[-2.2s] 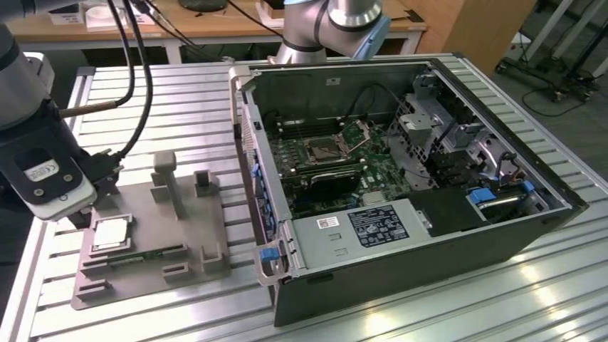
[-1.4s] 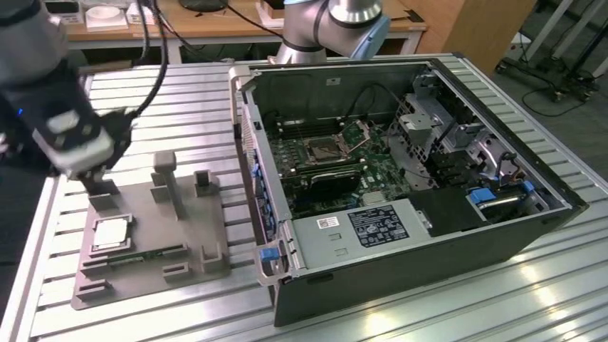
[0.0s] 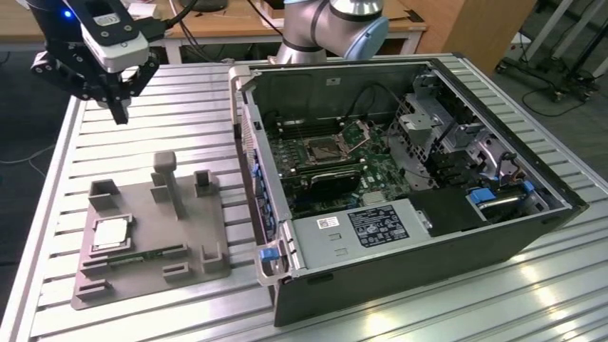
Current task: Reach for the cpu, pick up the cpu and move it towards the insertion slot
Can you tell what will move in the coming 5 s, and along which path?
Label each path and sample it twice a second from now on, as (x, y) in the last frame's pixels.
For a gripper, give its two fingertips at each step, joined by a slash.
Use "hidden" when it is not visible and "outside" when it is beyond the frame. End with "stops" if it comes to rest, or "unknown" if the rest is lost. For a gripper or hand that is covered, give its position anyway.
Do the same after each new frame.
black two-finger gripper: (118, 123)/(125, 123) (115, 129)/(122, 128) (112, 134)/(119, 133) (109, 139)/(116, 138) (106, 144)/(113, 143) (103, 152)/(111, 151) (100, 161)/(110, 159) (92, 171)/(112, 168) (83, 179)/(118, 174) (72, 184)/(124, 177) (61, 188)/(128, 178)

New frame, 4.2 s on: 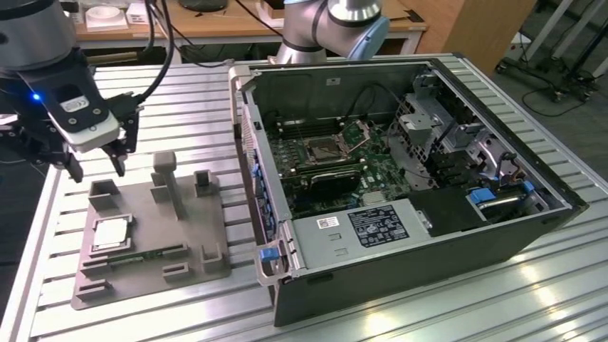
black two-finger gripper: (79, 181)/(121, 176) (67, 186)/(126, 177) (56, 190)/(128, 180) (55, 195)/(127, 185) (57, 200)/(125, 190) (63, 204)/(125, 196) (66, 210)/(125, 202) (68, 217)/(127, 208) (71, 222)/(128, 213) (73, 225)/(130, 217) (76, 229)/(131, 221)

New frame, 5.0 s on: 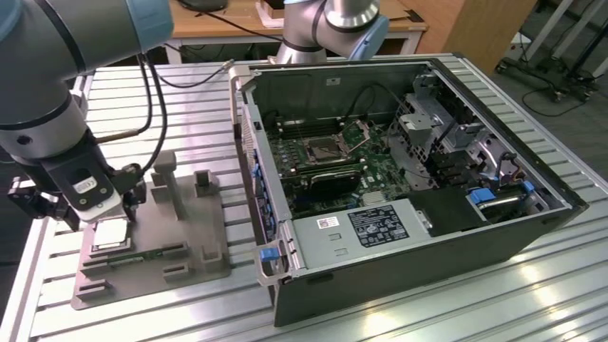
black two-finger gripper: (76, 229)/(131, 221) (78, 232)/(132, 224) (79, 235)/(132, 227) (81, 237)/(133, 230) (83, 238)/(133, 231) (85, 239)/(132, 232) stops

